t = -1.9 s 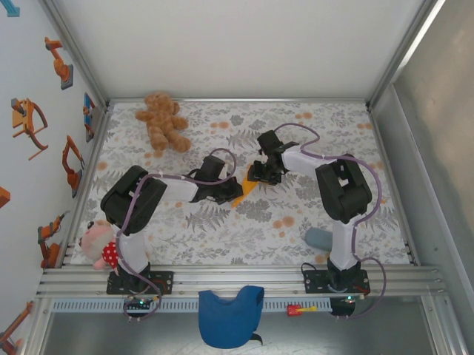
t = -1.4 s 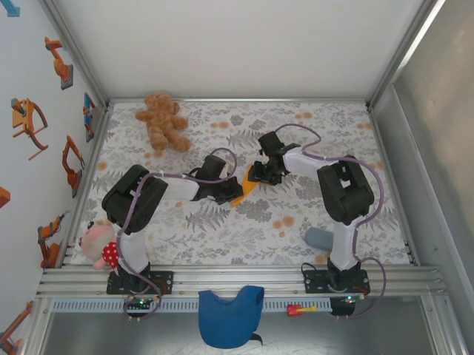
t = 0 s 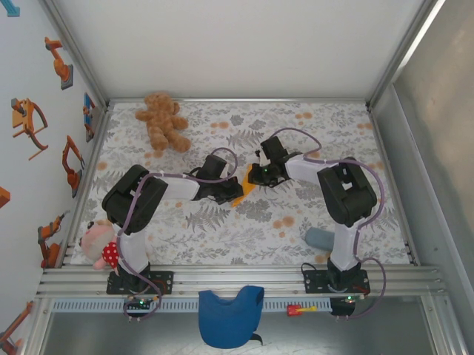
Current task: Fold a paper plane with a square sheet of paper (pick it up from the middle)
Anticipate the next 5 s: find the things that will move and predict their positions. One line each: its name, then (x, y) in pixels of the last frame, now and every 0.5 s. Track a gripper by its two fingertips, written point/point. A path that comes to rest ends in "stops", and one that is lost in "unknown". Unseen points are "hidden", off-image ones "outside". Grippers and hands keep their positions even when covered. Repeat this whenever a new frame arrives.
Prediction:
robot's left gripper: (244, 196)/(244, 195) (243, 196)/(245, 195) (245, 195)/(245, 195) (243, 200)/(243, 199) (242, 202)/(242, 201) (240, 204)/(241, 204) (239, 206)/(240, 206) (236, 206)/(236, 206) (242, 193)/(242, 193) stops

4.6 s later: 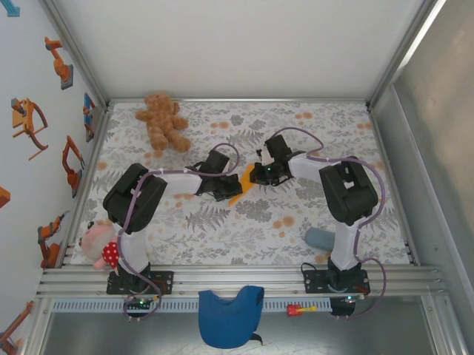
orange paper plane: (247, 180) (247, 180) (248, 180) (248, 180) (247, 182) (246, 183) (245, 184) (245, 185) (245, 179) (224, 176) (222, 176)
robot's left gripper: (242, 193)/(242, 193) (242, 193)/(242, 193) (241, 194)/(241, 194) (240, 195)/(241, 194) (215, 177)/(227, 173) (185, 191)/(207, 185) (183, 195)/(205, 189) (183, 196)/(205, 189) (180, 193)/(200, 185) (176, 190)/(197, 179) (194, 187)/(209, 177)
robot's right gripper: (250, 181)/(250, 181) (245, 184)/(246, 184) (257, 176)/(257, 176) (273, 167)/(273, 167) (271, 166)/(279, 169) (240, 176)/(255, 179) (250, 182)/(260, 185) (252, 183)/(254, 184) (254, 175)/(254, 175) (227, 166)/(227, 166) (241, 176)/(241, 176)

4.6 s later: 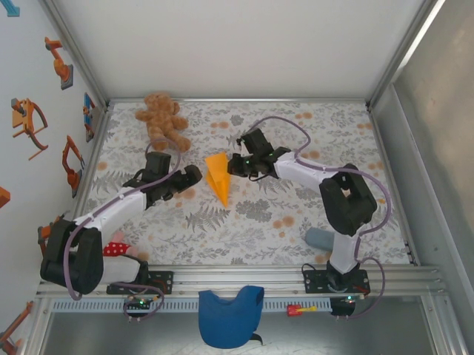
orange paper plane: (218, 175) (223, 176) (228, 177) (231, 177) (231, 176) (232, 178) (232, 178) (232, 178) (232, 178) (232, 178) (231, 166)
robot's left gripper: (178, 187)/(198, 176) (199, 187)/(213, 178) (217, 179)/(223, 176) (219, 178)/(219, 178) (215, 181)/(217, 180) (214, 177)/(220, 174) (225, 185)/(234, 182) (228, 189)/(238, 187) (230, 189)/(236, 189) (231, 189)/(233, 189) (227, 169)/(228, 169)
robot's right gripper: (229, 170)/(229, 170) (242, 176)/(242, 176) (242, 174)/(242, 174) (243, 173)/(243, 173) (245, 173)/(245, 173) (244, 176)/(244, 176) (244, 176)/(244, 176) (244, 176)/(244, 176) (244, 176)/(244, 176) (247, 172)/(251, 174) (272, 158)/(280, 161)

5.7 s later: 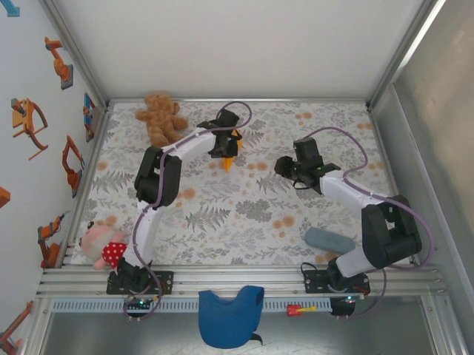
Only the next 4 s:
robot's left gripper: (228, 154)/(230, 154) (225, 154)/(231, 155) (224, 152)/(233, 152) (223, 151)/(234, 151) (218, 139)/(235, 137) (172, 145)/(199, 142) (123, 171)/(150, 163) (127, 174)/(154, 170) (134, 168)/(159, 168)
robot's right gripper: (278, 166)/(286, 169) (278, 168)/(286, 171) (278, 168)/(286, 171) (278, 168)/(286, 171) (284, 160)/(293, 163) (312, 139)/(340, 147) (341, 167)/(368, 179) (332, 170)/(359, 177) (322, 167)/(347, 171)

